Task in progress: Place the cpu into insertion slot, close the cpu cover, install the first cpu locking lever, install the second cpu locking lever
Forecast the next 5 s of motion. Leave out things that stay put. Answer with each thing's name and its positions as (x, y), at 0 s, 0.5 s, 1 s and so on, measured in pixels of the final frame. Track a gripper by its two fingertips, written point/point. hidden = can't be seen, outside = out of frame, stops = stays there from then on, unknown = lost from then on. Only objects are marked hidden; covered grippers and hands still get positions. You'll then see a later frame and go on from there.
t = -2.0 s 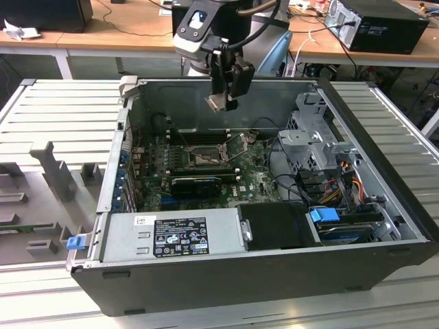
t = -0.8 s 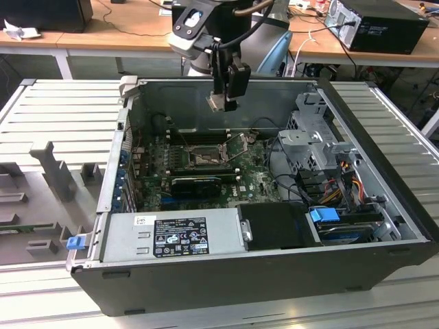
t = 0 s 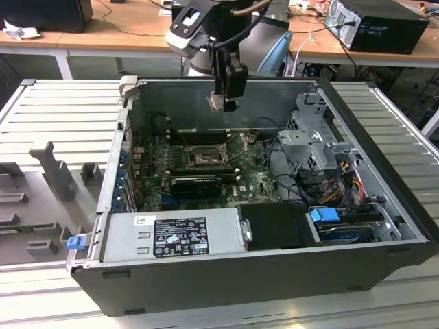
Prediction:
silver CPU chip: (223, 102) (223, 103) (223, 103) (223, 104) (223, 104) (223, 104) (223, 105) (223, 107) (223, 110) (222, 113) (222, 114)
gripper: (228, 112)/(221, 98) (228, 112)/(222, 98) (228, 113)/(222, 98) (228, 113)/(223, 98) (228, 113)/(223, 99) (228, 114)/(223, 99) (227, 114)/(223, 100) (227, 117)/(223, 102) (226, 121)/(223, 106) (225, 123)/(222, 108) (225, 124)/(222, 110)

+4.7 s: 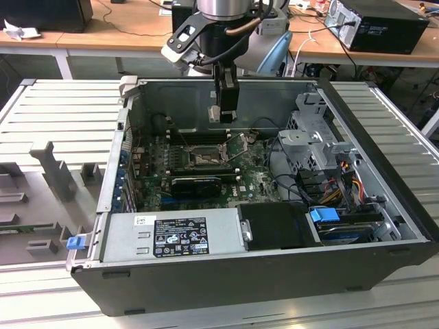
silver CPU chip: (222, 114) (222, 115) (222, 116) (222, 117) (222, 118) (221, 120) (221, 122) (221, 123) (220, 125) stops
gripper: (225, 124)/(222, 109) (225, 125)/(222, 110) (225, 126)/(222, 111) (225, 127)/(222, 112) (225, 128)/(222, 113) (225, 129)/(222, 115) (225, 131)/(222, 116) (224, 133)/(221, 118) (224, 135)/(221, 121) stops

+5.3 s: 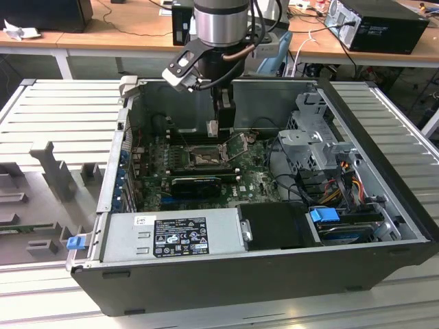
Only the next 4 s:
silver CPU chip: (220, 128) (220, 129) (220, 131) (219, 134) (218, 136) (218, 138) (216, 142) (214, 147) (212, 151)
gripper: (223, 138)/(220, 124) (223, 139)/(220, 124) (223, 140)/(220, 126) (222, 144)/(219, 130) (222, 147)/(219, 132) (221, 148)/(220, 133) (219, 154)/(217, 140) (216, 157)/(214, 143) (215, 160)/(211, 145)

